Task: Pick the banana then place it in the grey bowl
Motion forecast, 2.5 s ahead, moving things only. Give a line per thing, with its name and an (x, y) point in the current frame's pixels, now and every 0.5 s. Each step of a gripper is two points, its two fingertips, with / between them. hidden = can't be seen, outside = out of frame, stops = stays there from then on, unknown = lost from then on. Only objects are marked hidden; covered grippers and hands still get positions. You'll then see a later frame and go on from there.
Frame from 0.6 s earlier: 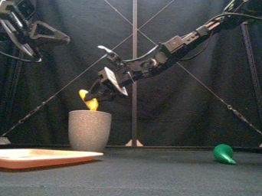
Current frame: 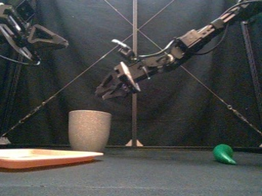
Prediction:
left gripper: (67, 43)/(67, 45) (68, 45)/(67, 47) (68, 48)/(68, 50) (69, 50)/(68, 52) stops
right gripper: (96, 94)/(103, 98) (131, 55)/(133, 63) (145, 53)/(146, 63) (154, 53)/(154, 63) (155, 56)/(155, 65) (156, 57)/(156, 67)

